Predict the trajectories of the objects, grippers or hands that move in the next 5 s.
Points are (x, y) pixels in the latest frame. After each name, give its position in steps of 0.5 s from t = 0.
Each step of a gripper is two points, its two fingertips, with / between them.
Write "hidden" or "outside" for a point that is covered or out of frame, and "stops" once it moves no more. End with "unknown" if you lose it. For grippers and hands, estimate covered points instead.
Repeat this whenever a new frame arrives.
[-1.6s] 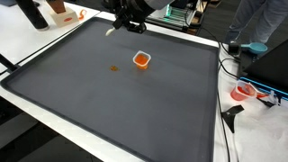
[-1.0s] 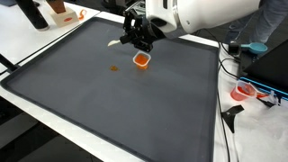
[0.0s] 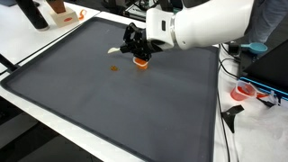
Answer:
cream plastic spoon: (117, 50) (113, 51) (110, 53) (108, 53) (108, 52) (112, 51) (121, 50) (131, 49) (137, 49) (142, 51) (146, 55)
gripper: (121, 47)/(123, 50) (115, 50)/(118, 53) (111, 51)/(113, 53) (108, 51)/(111, 53) (104, 47)/(107, 49) (105, 41)/(108, 42) (111, 37)/(114, 37) (120, 39)/(123, 38) (129, 43)/(132, 41) (132, 44)/(135, 43) (137, 49)/(139, 48)

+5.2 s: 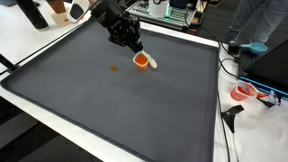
cream plastic spoon: (148, 57) (148, 59) (144, 59) (137, 56) (132, 55) (129, 55) (126, 52) (125, 43) (125, 32) (123, 24) (119, 20)
gripper: (138, 51)/(141, 50) (140, 53)/(143, 52) (134, 52)/(136, 51) (126, 48)/(128, 47) (121, 48)/(122, 46) (118, 49)/(119, 48) (115, 46)/(116, 45) (113, 35)/(115, 34) (114, 21)/(117, 20) (114, 10)/(118, 10) (110, 2)/(113, 3)

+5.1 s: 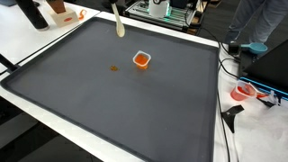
cream plastic spoon: (118, 19) (116, 20) (122, 23) (131, 27) (135, 33) (136, 40) (137, 44) (137, 48) (137, 52) (139, 54) (138, 56)
gripper: (109, 2)/(113, 3) (108, 2)/(111, 3) (110, 3)/(113, 4) (123, 13)/(126, 13) (128, 22)/(132, 22) (129, 31)/(132, 31) (129, 36)/(132, 37) (131, 41)/(133, 42) (132, 44)/(134, 44) (132, 46)/(135, 46) (130, 48)/(132, 47)

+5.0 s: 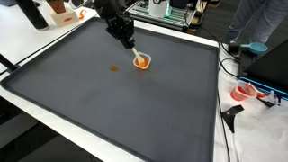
cream plastic spoon: (138, 56) (138, 57) (139, 55) (141, 54) (140, 54) (140, 55) (140, 56) (140, 54) (140, 50) (132, 41) (118, 30)
scoop of orange jelly: (143, 63) (143, 64) (145, 62) (146, 62) (147, 62) (146, 63) (146, 63) (147, 61) (148, 57) (141, 47) (128, 37)
gripper: (130, 48)/(132, 47) (130, 50)/(131, 50) (131, 49)/(132, 48) (132, 48)/(133, 47) (131, 47)/(132, 46) (131, 49)/(132, 48) (132, 51)/(133, 50) (131, 50)/(132, 49) (130, 45)/(131, 44) (125, 37)/(126, 34) (108, 25)/(108, 21)

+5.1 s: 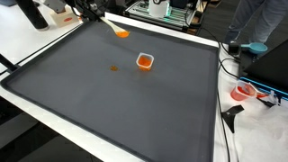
cream plastic spoon: (113, 27) (101, 21) (93, 34) (100, 47) (106, 54) (109, 58) (112, 63) (111, 63) (110, 55) (112, 42) (114, 29)
scoop of orange jelly: (122, 34) (108, 29) (99, 44) (106, 57) (112, 64) (116, 69) (119, 75) (120, 77) stops
gripper: (103, 21)/(103, 18) (91, 14)/(90, 10) (84, 24)/(84, 21) (91, 37)/(91, 36) (97, 44)/(98, 43) (102, 50)/(103, 49) (106, 54)/(107, 55) (104, 54)/(105, 54) (102, 47)/(104, 47) (104, 27)/(107, 28) (107, 12)/(111, 12)

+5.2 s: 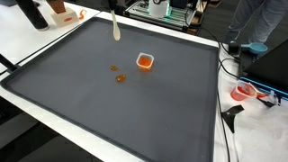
cream plastic spoon: (115, 24) (114, 24) (112, 27) (113, 34) (120, 40) (128, 40) (132, 44) (135, 49) (139, 53) (142, 55) (143, 55)
gripper: (109, 8)/(112, 9) (108, 7)/(112, 8) (103, 9)/(107, 10) (103, 20)/(106, 19) (110, 28)/(113, 26) (118, 30)/(120, 28) (121, 35)/(123, 34) (124, 42)/(126, 40) (129, 47)/(131, 45) (131, 49)/(133, 47) (132, 49)/(134, 48)

